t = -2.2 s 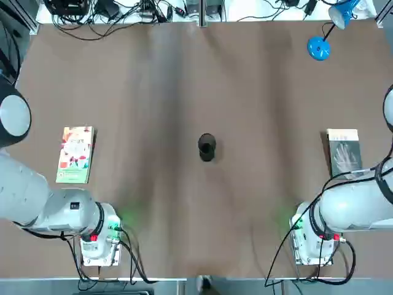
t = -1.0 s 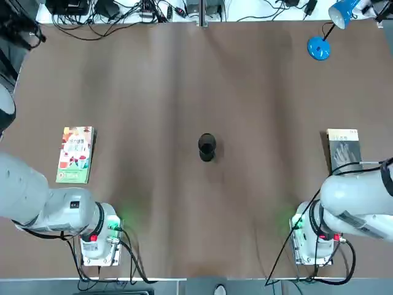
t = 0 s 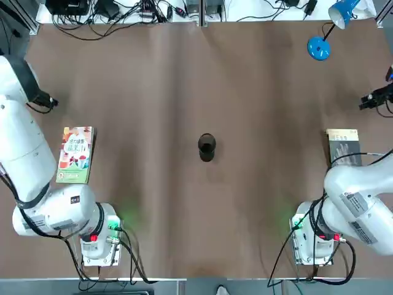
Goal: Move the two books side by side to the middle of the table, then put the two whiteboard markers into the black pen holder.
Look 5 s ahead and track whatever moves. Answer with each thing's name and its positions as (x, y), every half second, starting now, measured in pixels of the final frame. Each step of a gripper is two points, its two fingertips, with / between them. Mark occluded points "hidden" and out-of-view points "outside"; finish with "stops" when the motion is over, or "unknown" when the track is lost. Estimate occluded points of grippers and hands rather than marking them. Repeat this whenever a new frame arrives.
colorful pink and green book: (76, 155) (76, 155) (76, 155) (76, 156) (77, 156) (77, 146) (80, 121) (100, 87) (135, 67) (170, 63) (190, 70)
dark book with hand on cover: (345, 154) (345, 154) (345, 154) (345, 155) (346, 153) (364, 137) (385, 103) (364, 59) (311, 37) (257, 37) (235, 58)
left gripper: (58, 102)/(52, 107) (61, 120)/(58, 125) (64, 129)/(62, 133) (69, 132)/(67, 135) (71, 134)/(69, 136) (69, 122)/(67, 124) (71, 94)/(69, 96) (91, 58)/(89, 61) (126, 39)/(124, 42) (160, 36)/(158, 38) (181, 45)/(179, 47)
right gripper: (362, 99)/(360, 108) (354, 114)/(350, 120) (354, 123)/(349, 128) (351, 131)/(350, 134) (348, 135)/(350, 137) (368, 116)/(369, 118) (391, 99)/(392, 101) outside (313, 10)/(315, 13) (262, 14)/(264, 17) (241, 38)/(243, 40)

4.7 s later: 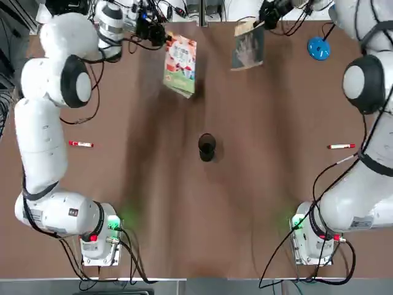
colorful pink and green book: (181, 65) (197, 74) (194, 79) (193, 84) (193, 88) stops
dark book with hand on cover: (248, 45) (226, 66) (221, 79) (221, 83) (222, 86) stops
left gripper: (171, 38)/(169, 41) (188, 49)/(185, 52) (186, 55)/(184, 58) (187, 58)/(183, 64) (185, 57)/(179, 66) (169, 41)/(161, 50) (142, 32)/(130, 39) (105, 49)/(98, 48) (86, 79)/(83, 68) (84, 104)/(84, 88) (74, 124)/(77, 107)
right gripper: (254, 25)/(256, 27) (232, 47)/(234, 49) (227, 61)/(228, 64) (226, 58)/(233, 65) (231, 52)/(241, 63) (258, 35)/(269, 47) (309, 26)/(321, 35) (353, 47)/(356, 55) (358, 78)/(355, 91) (351, 107)/(351, 124) (350, 123)/(354, 141)

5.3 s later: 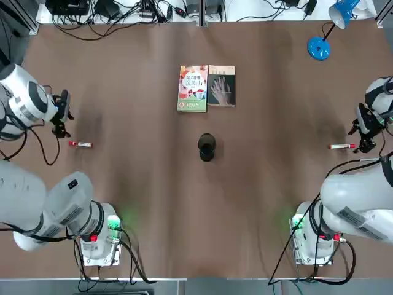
white marker with red cap: (81, 144) (81, 144) (80, 145) (80, 144) (87, 132) (101, 110) (110, 96) hidden hidden hidden hidden
white marker with red cap: (341, 146) (342, 148) (342, 148) (345, 144) (352, 118) (360, 68) (352, 37) (321, 32) (290, 27) (274, 26) (268, 27)
left gripper: (69, 136)/(73, 119) (72, 145)/(78, 128) (72, 149)/(78, 136) (72, 146)/(76, 141) (79, 133)/(81, 130) (93, 111)/(94, 107) (111, 98)/(112, 94) (134, 100)/(136, 96) (158, 102)/(160, 99) (176, 110)/(178, 106) (190, 120)/(192, 116)
right gripper: (349, 133)/(355, 152) (350, 141)/(353, 154) (349, 145)/(351, 153) (351, 141)/(352, 146) (359, 115)/(360, 120) (370, 66)/(371, 71) (364, 34)/(364, 40) (333, 29)/(333, 34) (301, 24)/(301, 29) (285, 23)/(284, 28) (278, 25)/(278, 30)

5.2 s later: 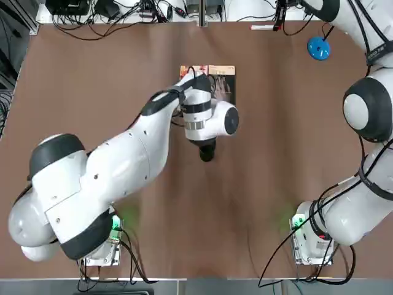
white marker with red cap: (265, 28) (262, 29) (261, 29) (261, 29) (262, 30) (255, 38) (252, 42) hidden hidden (218, 131) (216, 136)
left gripper: (195, 124)/(197, 120) (198, 132)/(200, 128) (200, 136)/(202, 133) (198, 143)/(205, 130) (195, 139)/(203, 125) (176, 108)/(178, 95) (146, 77)/(149, 64) (120, 54)/(122, 44) (106, 40)/(106, 30) (96, 30)/(94, 21) (89, 26)/(86, 17)
right gripper: (276, 26)/(275, 31) (272, 28)/(272, 33) (271, 28)/(271, 33) (271, 28)/(271, 33) (272, 29)/(271, 34) (265, 35)/(264, 40) (256, 42)/(256, 47) (234, 62)/(235, 66) (226, 102)/(227, 106) (221, 127)/(222, 131) (219, 132)/(220, 136)

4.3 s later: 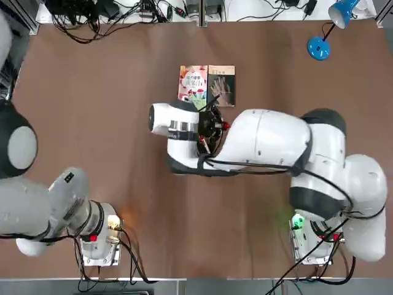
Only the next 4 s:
white marker with red cap: (219, 129) (217, 134) (215, 138) (213, 142) (211, 143) stops
left gripper: (98, 32)/(96, 22) (92, 28)/(89, 19) (85, 24)/(82, 15) (79, 21)/(76, 12) (78, 21)/(74, 12) stops
right gripper: (221, 125)/(222, 130) (220, 130)/(221, 134) (218, 134)/(220, 138) (217, 136)/(218, 143) (217, 130)/(217, 148) (217, 124)/(215, 152) (239, 60)/(232, 86) (268, 26)/(268, 41) (300, 5)/(305, 14)

